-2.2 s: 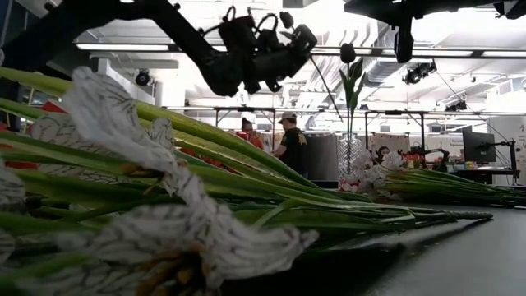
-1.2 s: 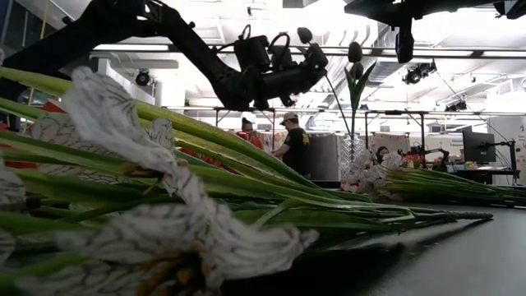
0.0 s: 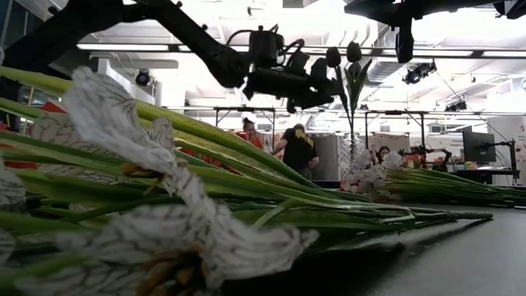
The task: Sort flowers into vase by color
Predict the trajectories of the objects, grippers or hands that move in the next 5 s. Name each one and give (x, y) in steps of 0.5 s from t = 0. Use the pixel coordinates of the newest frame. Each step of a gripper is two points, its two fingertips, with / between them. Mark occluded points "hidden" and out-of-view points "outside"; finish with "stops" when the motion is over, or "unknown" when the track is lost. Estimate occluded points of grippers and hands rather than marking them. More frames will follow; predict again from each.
red flower bunch: hidden hidden hidden hidden hidden hidden hidden hidden (226, 48) (211, 21) (237, 24)
left gripper: (342, 89)/(334, 100) (302, 91)/(294, 103) (258, 93)/(252, 113) (213, 61)/(205, 83) (168, 29)/(159, 53) (124, 40)/(122, 62) (122, 33)/(121, 58) (127, 22)/(123, 49) (131, 12)/(126, 39) (129, 2)/(129, 27) (129, 0)/(131, 22)
right gripper: (345, 0)/(344, 10) (345, 0)/(343, 11) (342, 0)/(340, 10) (298, 36)/(303, 53) (254, 72)/(266, 97) (210, 156)/(226, 169) (226, 181)/(244, 185) (232, 132)/(246, 135) (238, 82)/(248, 84) (210, 25)/(214, 30) (230, 35)/(231, 45)

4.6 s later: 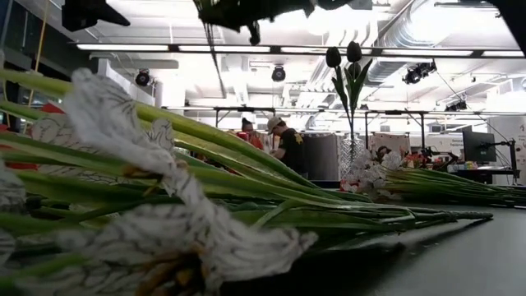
red flower bunch: (205, 12) (245, 26) (251, 41) (251, 47) (251, 54) (249, 60) (241, 78) (235, 82) (229, 82) stops
left gripper: (127, 0)/(130, 25) (129, 0)/(131, 21) (130, 0)/(132, 22) (132, 0)/(135, 21) (134, 0)/(137, 20) stops
right gripper: (200, 12)/(202, 19) (238, 41)/(238, 51) (241, 48)/(239, 56) (242, 51)/(241, 61) (244, 55)/(243, 66) (242, 61)/(242, 73) (239, 82)/(249, 89) (259, 103)/(271, 111) (392, 132)/(401, 136) (473, 171)/(482, 172) (478, 188)/(489, 188)

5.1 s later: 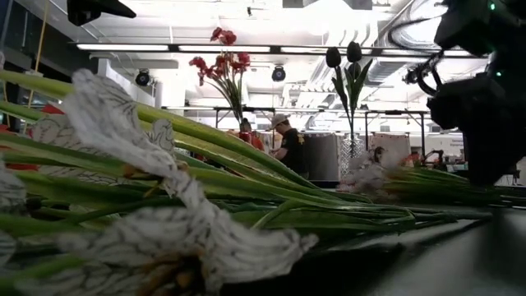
red flower bunch: (436, 183) (423, 185) (423, 185) (423, 185) (423, 185) (423, 184) (451, 156) (473, 97) (379, 12) (267, 10) (255, 46)
white flower bunch: (421, 184) (407, 187) (407, 187) (407, 187) (406, 187) (405, 187) (431, 183) (458, 180) (434, 186) stops
right gripper: (475, 187)/(487, 187) (377, 102)/(383, 104) (436, 138)/(444, 149) (468, 189)/(485, 192) (466, 192)/(480, 193) (464, 194)/(476, 194) (482, 160)/(493, 161) (485, 94)/(495, 97) (369, 13)/(377, 14) (264, 10)/(268, 12) (247, 53)/(249, 59)

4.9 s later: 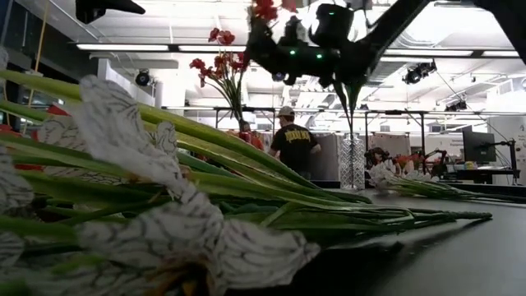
red flower bunch: (256, 45) (251, 52) (245, 58) (240, 64) (239, 74) (242, 80) stops
red flower bunch: (187, 167) (187, 167) (187, 167) (187, 167) (187, 167) (187, 167) (187, 167) (187, 167) (187, 167) (192, 168) (208, 173)
left gripper: (141, 0)/(145, 12) (141, 0)/(145, 12) (141, 0)/(145, 13) (141, 0)/(145, 13) (141, 0)/(145, 13) (141, 0)/(145, 13) (145, 1)/(148, 18) (154, 5)/(153, 29) (157, 7)/(155, 33) (152, 4)/(151, 32) (151, 7)/(150, 34)
right gripper: (247, 51)/(249, 58) (245, 59)/(247, 65) (242, 66)/(244, 72) (239, 74)/(242, 80) (242, 85)/(248, 92) (263, 92)/(271, 100) (292, 96)/(300, 104) (306, 91)/(314, 98) (263, 129)/(274, 137) (247, 166)/(274, 180) (266, 189)/(296, 199)

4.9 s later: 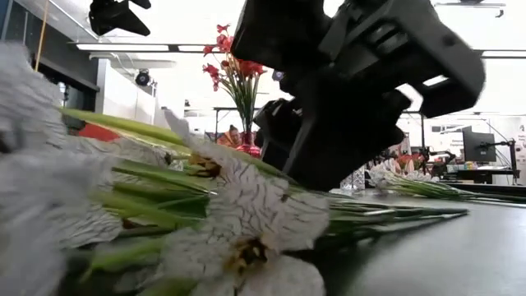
red flower bunch: (210, 174) (203, 170) (224, 65) (243, 29) (259, 17) (275, 4) (265, 0) (265, 0) (261, 0) (248, 0) (228, 0)
white veined lily bunch: (185, 206) (209, 189) (219, 146) (222, 150) (224, 169) (226, 187) stops
left gripper: (150, 7)/(150, 34) (152, 8)/(150, 34) (153, 8)/(150, 35) (160, 6)/(159, 26) (168, 3)/(169, 15) (177, 0)/(179, 4) (205, 0)/(210, 0) (232, 0)/(236, 0) (245, 0)/(249, 0) (239, 0)/(242, 0) (227, 0)/(228, 0)
right gripper: (267, 191)/(300, 201) (264, 183)/(279, 187) (277, 87)/(286, 91) (278, 46)/(286, 49) (275, 23)/(283, 24) (271, 0)/(279, 0) (258, 0)/(266, 0) (258, 0)/(266, 0) (255, 0)/(263, 0) (244, 0)/(251, 0) (226, 0)/(232, 0)

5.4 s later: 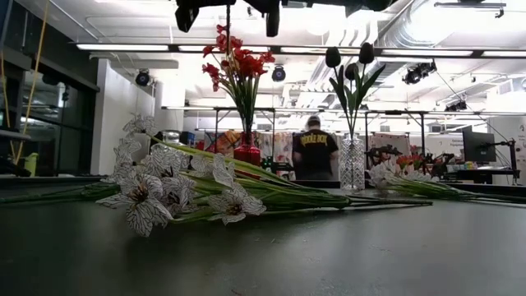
red flower bunch: (228, 0) (232, 0) (238, 0) (252, 0) (265, 0) (278, 4) (288, 26) (298, 48) (282, 58) (275, 66) (275, 67)
left gripper: (231, 0)/(234, 2) (236, 0)/(239, 5) (236, 1)/(239, 10) (218, 7)/(219, 19) (200, 12)/(199, 28) (186, 16)/(183, 34) (190, 16)/(186, 32) (195, 16)/(190, 30) (196, 24)/(190, 35) stops
right gripper: (230, 0)/(238, 0) (231, 0)/(240, 0) (235, 0)/(243, 0) (246, 0)/(253, 1) (257, 0)/(264, 2) (267, 5)/(273, 9) (273, 28)/(277, 35) (279, 51)/(281, 61) (268, 61)/(269, 70) (262, 68)/(263, 76) (261, 69)/(262, 77)

